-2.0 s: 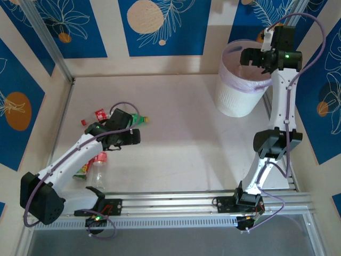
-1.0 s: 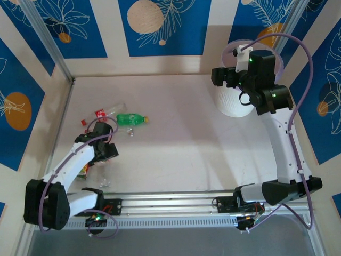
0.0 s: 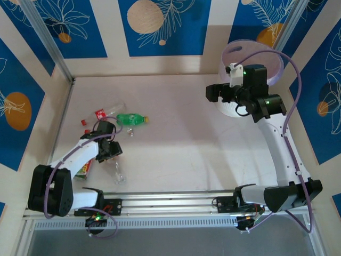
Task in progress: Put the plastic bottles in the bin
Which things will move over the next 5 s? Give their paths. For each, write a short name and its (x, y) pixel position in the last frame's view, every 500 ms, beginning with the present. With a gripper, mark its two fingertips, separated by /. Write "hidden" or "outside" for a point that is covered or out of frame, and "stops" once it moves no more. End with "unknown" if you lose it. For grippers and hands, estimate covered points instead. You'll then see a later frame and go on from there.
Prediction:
clear cola bottle with red label: (114, 162) (123, 151) (144, 136) (157, 129) (166, 124) (170, 122) (183, 113) (201, 88) (231, 51) (244, 54) (248, 60)
robot's left gripper: (106, 157)/(117, 152) (115, 147)/(125, 144) (137, 131)/(145, 128) (154, 121)/(161, 118) (162, 118)/(167, 115) (162, 118)/(168, 115) (159, 120)/(172, 113) (141, 128)/(156, 122) (128, 141)/(146, 136) stops
robot's right gripper: (210, 90)/(230, 87) (206, 95)/(225, 92) (181, 121)/(193, 118) (166, 134)/(175, 133) (161, 134)/(170, 134) (163, 134)/(169, 134) (177, 128)/(182, 128) (197, 100)/(202, 100) (223, 66)/(230, 66) (250, 60)/(257, 61) (242, 75)/(248, 76)

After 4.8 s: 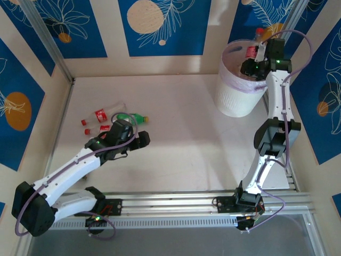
clear cola bottle with red label: (251, 57) (245, 63) (241, 70) (238, 73) stops
juice bottle with colourful label: (84, 162) (84, 162) (84, 162) (84, 162) (84, 162) (84, 162) (92, 164) (102, 166) (110, 162) (117, 156) (129, 147)
robot's left gripper: (128, 143)/(146, 138) (130, 143)/(147, 138) (130, 143)/(148, 138) (126, 145)/(144, 140) (92, 143)/(112, 136) (80, 149)/(98, 139) (89, 156)/(105, 145) (98, 159)/(115, 151) (107, 164)/(123, 160) (113, 162)/(124, 159) (126, 141)/(135, 137)
robot's right gripper: (245, 70)/(251, 71) (239, 77)/(245, 79) (235, 74)/(249, 77) (237, 68)/(252, 71) (237, 57)/(255, 59) (227, 62)/(246, 62) (227, 60)/(245, 60) (226, 60)/(245, 60) (228, 59)/(247, 59) (225, 67)/(244, 67) (207, 97)/(221, 96)

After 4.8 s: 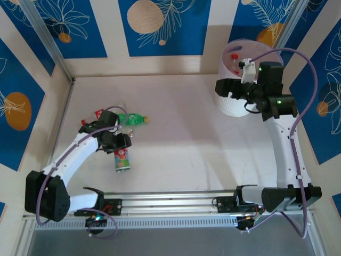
juice bottle with colourful label: (121, 153) (145, 135) (164, 124) (166, 124) (168, 122) (173, 120) (181, 112) (220, 62) (244, 43) (247, 48) (244, 58)
robot's left gripper: (118, 149)/(128, 145) (143, 126)/(150, 121) (164, 121)/(168, 116) (168, 121)/(172, 115) (169, 119)/(173, 113) (168, 120)/(173, 112) (165, 122)/(172, 111) (155, 129)/(164, 120) (150, 132)/(161, 123) (145, 135)/(157, 126) (144, 136)/(157, 127)
robot's right gripper: (217, 84)/(233, 84) (189, 116)/(199, 115) (172, 128)/(181, 129) (167, 131)/(176, 131) (164, 134)/(172, 134) (165, 134)/(171, 134) (175, 128)/(182, 128) (205, 80)/(214, 79) (239, 50)/(249, 51) (241, 65)/(250, 66) (238, 76)/(246, 78)

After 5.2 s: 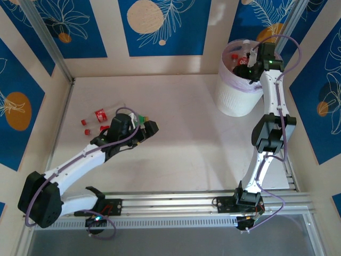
juice bottle with colourful label: (244, 62) (246, 71) (248, 79) (248, 79) hidden hidden hidden hidden (248, 79) stops
clear cola bottle with red label: (111, 132) (111, 132) (111, 132) (111, 132) (111, 132) (111, 132) (111, 134) (111, 135) (111, 134) (131, 131) (156, 129)
robot's left gripper: (144, 136)/(157, 128) (144, 136)/(157, 128) (138, 136)/(151, 127) (106, 134)/(118, 120) (96, 143)/(103, 127) (98, 140)/(103, 124) (100, 141)/(104, 128) (101, 141)/(103, 131) (99, 137)/(102, 126) (122, 132)/(129, 124) (149, 122)/(155, 116)
robot's right gripper: (236, 77)/(247, 79) (236, 71)/(251, 73) (239, 62)/(259, 65) (232, 66)/(253, 66) (218, 88)/(238, 87) (219, 93)/(239, 92) (221, 94)/(241, 93) (223, 94)/(243, 93) (221, 96)/(241, 95) (195, 110)/(210, 106) (163, 134)/(175, 130)

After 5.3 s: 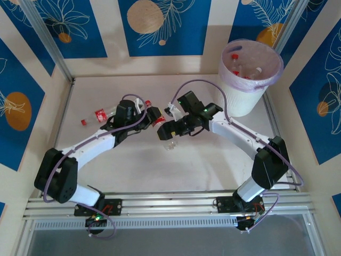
clear cola bottle with red label: (161, 126) (162, 124) (172, 117) (206, 91) (239, 65) (257, 51) (253, 55) (248, 62) (246, 67) stops
robot's left gripper: (155, 119)/(161, 113) (157, 117)/(163, 111) (151, 117)/(162, 108) (146, 122)/(157, 114) (145, 123)/(156, 114) (143, 125)/(154, 116) (143, 125)/(154, 117) (143, 127)/(154, 118) (141, 127)/(153, 118) (135, 128)/(147, 119) (117, 131)/(128, 116)
robot's right gripper: (159, 137)/(171, 134) (162, 137)/(169, 136) (170, 131)/(177, 129) (206, 82)/(215, 81) (249, 60)/(258, 60) (252, 67)/(261, 68) (246, 72)/(255, 73) (248, 60)/(263, 62) (248, 66)/(255, 67) (244, 65)/(256, 67) (243, 57)/(261, 58)

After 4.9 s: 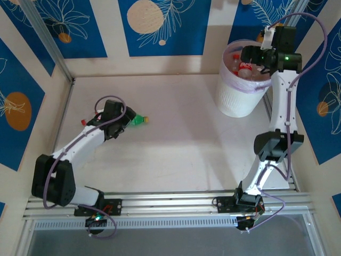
green bottle with yellow cap: (132, 119) (132, 120) (132, 122) (131, 120) (131, 119) (144, 118) (158, 122) (162, 123) (166, 124) (169, 124) (174, 121)
robot's left gripper: (119, 129)/(131, 115) (120, 132)/(126, 116) (123, 130)/(125, 116) (123, 128)/(125, 118) (121, 123)/(123, 113) (133, 116)/(139, 110) (153, 117)/(158, 113) (160, 118)/(166, 114) (163, 119)/(168, 115) (162, 118)/(167, 114) (157, 116)/(166, 108)
robot's right gripper: (245, 55)/(263, 56) (226, 75)/(243, 74) (226, 75)/(244, 73) (227, 80)/(246, 78) (218, 87)/(235, 85) (189, 110)/(202, 106) (169, 127)/(181, 123) (163, 130)/(175, 127) (164, 131)/(175, 128) (165, 129)/(173, 127) (171, 125)/(180, 124)

